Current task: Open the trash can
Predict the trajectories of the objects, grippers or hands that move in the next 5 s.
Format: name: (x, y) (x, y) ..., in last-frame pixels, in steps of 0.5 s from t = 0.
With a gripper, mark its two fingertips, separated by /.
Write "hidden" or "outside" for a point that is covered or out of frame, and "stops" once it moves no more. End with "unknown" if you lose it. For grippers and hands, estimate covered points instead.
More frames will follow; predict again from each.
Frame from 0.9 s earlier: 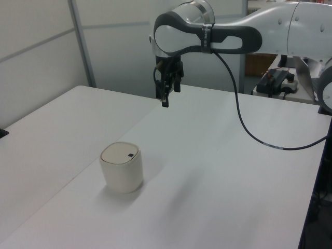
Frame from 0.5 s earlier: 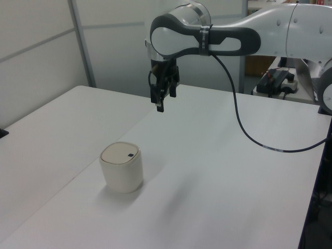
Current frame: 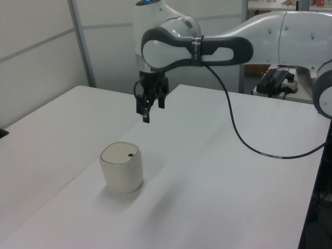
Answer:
white trash can lid: (120, 153) (120, 153) (120, 153) (120, 154) (119, 151) (106, 139) stops
gripper: (162, 108)/(148, 122) (146, 131)/(133, 142) (139, 143)/(134, 147) (130, 153)/(130, 153) (128, 150)/(128, 150) (140, 128)/(139, 129) (168, 107)/(159, 116) (174, 100)/(161, 114) stops

